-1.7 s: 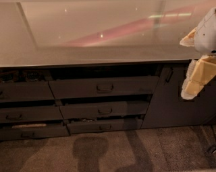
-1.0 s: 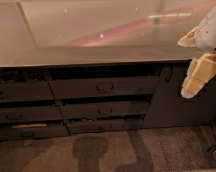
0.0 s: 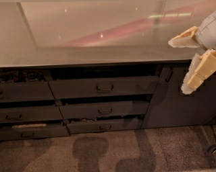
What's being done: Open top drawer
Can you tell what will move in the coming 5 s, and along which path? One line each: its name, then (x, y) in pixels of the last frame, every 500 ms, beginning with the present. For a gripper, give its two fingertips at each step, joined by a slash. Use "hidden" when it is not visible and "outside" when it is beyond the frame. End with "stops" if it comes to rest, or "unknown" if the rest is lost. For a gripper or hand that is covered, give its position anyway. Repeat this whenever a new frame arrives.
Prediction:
robot gripper: (169, 43)/(184, 92) (168, 44)/(182, 94) (167, 46)/(182, 98) (166, 47)/(181, 102) (166, 44)/(178, 102) (165, 46)/(174, 102) (163, 59)/(169, 102) (161, 64)/(167, 103) (162, 64)/(163, 104) (163, 64)/(160, 105) (163, 64)/(161, 106)

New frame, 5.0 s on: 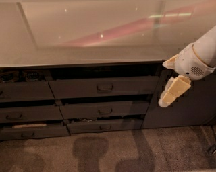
robot gripper: (163, 64)/(161, 106) (155, 64)/(161, 105) (150, 66)/(162, 108) (146, 69)/(163, 112) (147, 75)/(164, 121) (148, 80)/(163, 127) (147, 79)/(161, 122) (150, 75)/(163, 115) (153, 71)/(165, 109) (153, 71)/(166, 109) (156, 76)/(170, 112)

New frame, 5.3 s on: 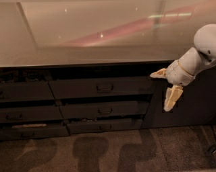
robot gripper: (151, 76)/(166, 111) (150, 76)/(165, 110) (151, 74)/(165, 107) (150, 74)/(162, 107) (150, 74)/(161, 107) (148, 74)/(158, 104) (144, 75)/(155, 104) (141, 76)/(153, 105) (137, 77)/(150, 106) stops

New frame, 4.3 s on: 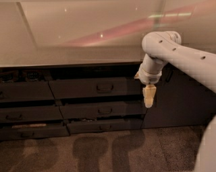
robot gripper: (134, 78)/(148, 107) (136, 77)/(149, 106) (137, 76)/(150, 105) (138, 75)/(150, 104) (138, 76)/(150, 104) (140, 74)/(151, 102) (140, 73)/(152, 102) (140, 73)/(153, 104) (139, 74)/(153, 104) (138, 74)/(153, 104) (137, 73)/(152, 102)

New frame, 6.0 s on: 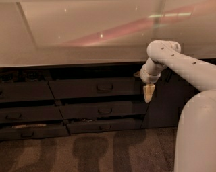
dark gray drawer: (104, 85) (104, 85) (104, 85) (104, 85) (104, 85) (104, 85) (104, 85) (104, 86) (104, 88) stops
robot gripper: (133, 75)/(147, 102) (133, 75)/(145, 100) (133, 75)/(142, 95) (133, 75)/(138, 89) (133, 75)/(137, 88) (133, 75)/(137, 88) (135, 75)/(139, 87) (136, 77)/(139, 86) (137, 81)/(140, 88) (138, 81)/(140, 88) (138, 83)/(141, 90)

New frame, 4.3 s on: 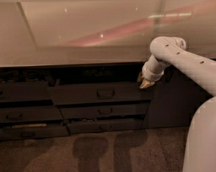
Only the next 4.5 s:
dark gray drawer: (104, 88) (104, 89) (104, 90) (105, 90) (105, 90) (104, 91) (105, 91) stops
robot gripper: (137, 81)/(140, 88) (138, 82)/(141, 89) (139, 83)/(141, 91) (139, 84)/(142, 91) (139, 85)/(142, 92) (139, 85)/(141, 93) (139, 87)/(142, 94) (139, 87)/(142, 94) (139, 89)/(142, 96) (139, 90)/(142, 95)

